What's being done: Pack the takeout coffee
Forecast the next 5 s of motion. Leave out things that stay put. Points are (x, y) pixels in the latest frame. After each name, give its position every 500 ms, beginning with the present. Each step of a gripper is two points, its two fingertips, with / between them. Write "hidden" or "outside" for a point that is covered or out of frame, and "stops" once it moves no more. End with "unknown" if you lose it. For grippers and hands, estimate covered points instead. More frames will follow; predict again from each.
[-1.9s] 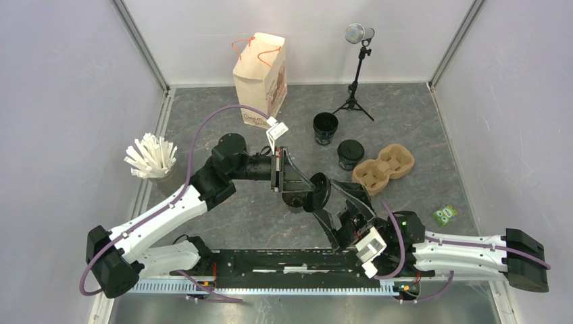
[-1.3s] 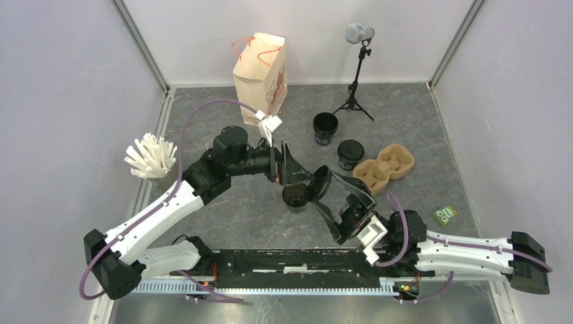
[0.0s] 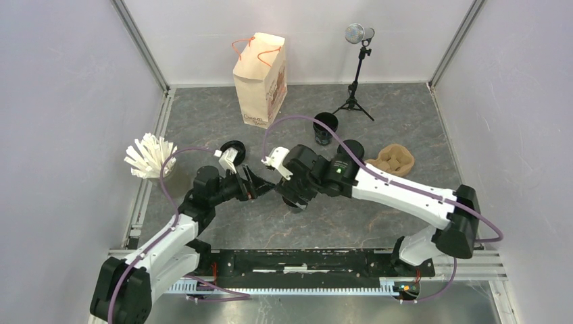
robot's left gripper: (263, 187)/(274, 185) (265, 186)/(276, 184) (268, 189)/(278, 186) (271, 191)/(280, 188) (276, 190)/(283, 187) (276, 190)/(284, 187) (273, 187)/(284, 185) (272, 187)/(285, 188) (273, 188)/(287, 189) (276, 188)/(287, 189) (279, 186)/(287, 187)
robot's right gripper: (295, 199)/(307, 178) (294, 200)/(303, 179) (294, 201)/(303, 180) (293, 201)/(302, 180) (291, 200)/(300, 177) (290, 200)/(299, 177) (296, 193)/(310, 168) (308, 183)/(324, 167) (300, 184)/(312, 170) (297, 189)/(306, 178) (298, 187)/(305, 179)

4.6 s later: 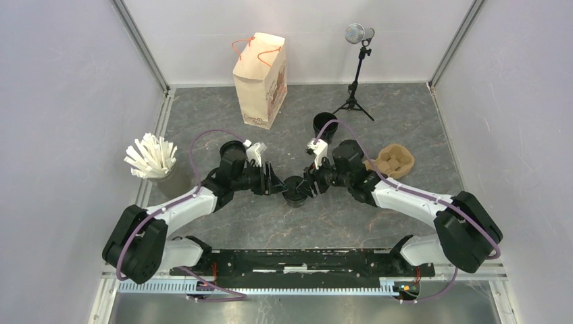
black cup lid: (295, 188) (296, 188) (296, 187) (298, 187) (300, 186) (301, 186) (303, 186) stops
black coffee cup: (295, 192) (296, 192) (296, 191) (298, 190) (300, 190) (301, 190) (303, 190) stops
robot's left gripper: (279, 186)/(287, 187) (278, 186)/(289, 188) (282, 186)/(293, 186) (288, 184)/(296, 184) (291, 182)/(298, 184) (294, 182)/(300, 184) (295, 182)/(301, 184) (295, 182)/(302, 184) (297, 183)/(303, 185) stops
robot's right gripper: (297, 188)/(305, 178) (298, 187)/(304, 179) (297, 187)/(304, 180) (300, 186)/(309, 178) (305, 178)/(312, 171) (305, 178)/(308, 174) (308, 179)/(311, 175) (310, 183)/(317, 178) (309, 189)/(320, 183) (308, 193)/(316, 191) (311, 193)/(317, 192)

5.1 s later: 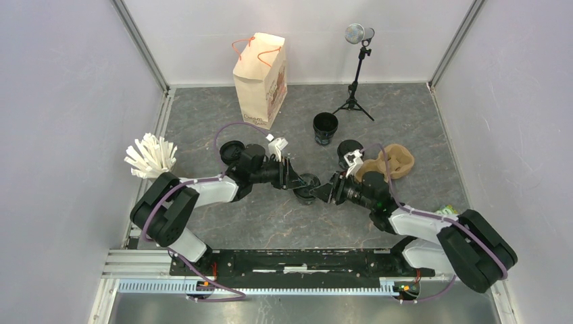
robot's left gripper: (300, 183)/(306, 185) (304, 181)/(309, 185) (307, 182)/(311, 187) (308, 183)/(312, 188) (309, 184)/(313, 190) (309, 184)/(313, 189) (308, 186)/(313, 190) (304, 188)/(312, 190) (297, 187)/(309, 188) (290, 185)/(299, 187) (287, 194)/(295, 195)
robot's right gripper: (310, 192)/(317, 190) (317, 177)/(328, 171) (315, 179)/(321, 174) (317, 181)/(321, 179) (320, 185)/(326, 180) (324, 185)/(332, 180) (324, 192)/(330, 188) (320, 180)/(329, 175) (324, 180)/(332, 175) (307, 190)/(312, 185) (307, 192)/(312, 188)

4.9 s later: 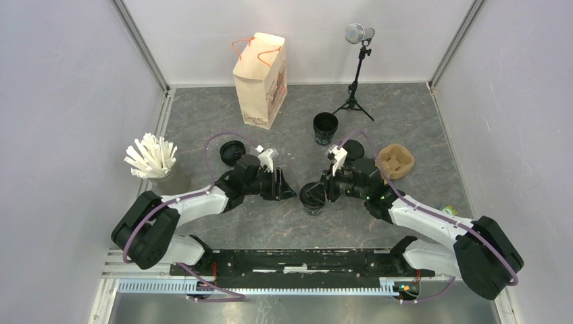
black cup lid: (312, 194) (313, 198) (315, 197) (315, 196) (315, 181) (314, 156) stops
black coffee cup: (312, 198) (313, 200) (315, 200) (315, 200) (315, 186) (314, 160) stops
robot's left gripper: (287, 193)/(296, 194) (275, 177)/(294, 181) (245, 176)/(265, 188) (240, 182)/(261, 194) (238, 181)/(259, 193) (238, 181)/(259, 193) (237, 181)/(259, 192) (230, 161)/(254, 167) (220, 99)/(242, 95) (226, 70)/(244, 67) (234, 60)/(246, 58)
robot's right gripper: (307, 192)/(312, 188) (307, 191)/(316, 181) (308, 201)/(325, 182) (309, 204)/(325, 185) (309, 188)/(325, 172) (307, 157)/(326, 145) (308, 155)/(328, 142) (315, 163)/(336, 148) (329, 182)/(349, 166) stops

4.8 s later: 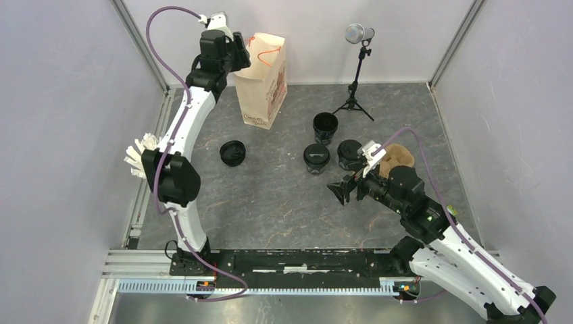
paper bag with orange handles: (261, 81) (261, 81) (265, 82) (283, 103) (255, 118) (262, 157) (269, 184) stops
robot's left gripper: (232, 57)/(247, 54) (233, 65)/(242, 64) (243, 67)/(243, 67) (259, 82)/(259, 82) (230, 100)/(230, 100) (236, 152)/(236, 152) (231, 160)/(252, 167) (215, 156)/(240, 160) (190, 164)/(218, 162) (184, 169)/(213, 166) (183, 170)/(211, 167)
robot's right gripper: (327, 184)/(347, 166) (326, 170)/(348, 155) (331, 168)/(354, 154) (333, 156)/(359, 143) (335, 158)/(361, 146) (337, 156)/(364, 145) (343, 156)/(372, 150) (359, 156)/(386, 162) (379, 163)/(392, 173) (382, 154)/(393, 166) (381, 158)/(391, 169)

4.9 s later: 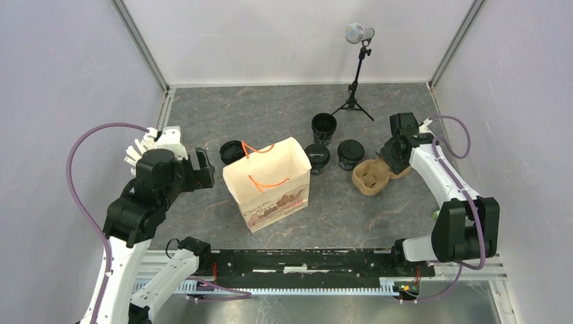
brown pulp cup carrier: (383, 169) (383, 169) (383, 169) (385, 167) (389, 164) (393, 168) (396, 162) (395, 163) (394, 167) stops
robot's right gripper: (382, 157)/(391, 169) (382, 161)/(390, 170) (382, 162)/(389, 170) (383, 159)/(390, 165) (390, 154)/(397, 159) (395, 160)/(404, 165) (400, 145)/(409, 149) (393, 162)/(404, 166) stops

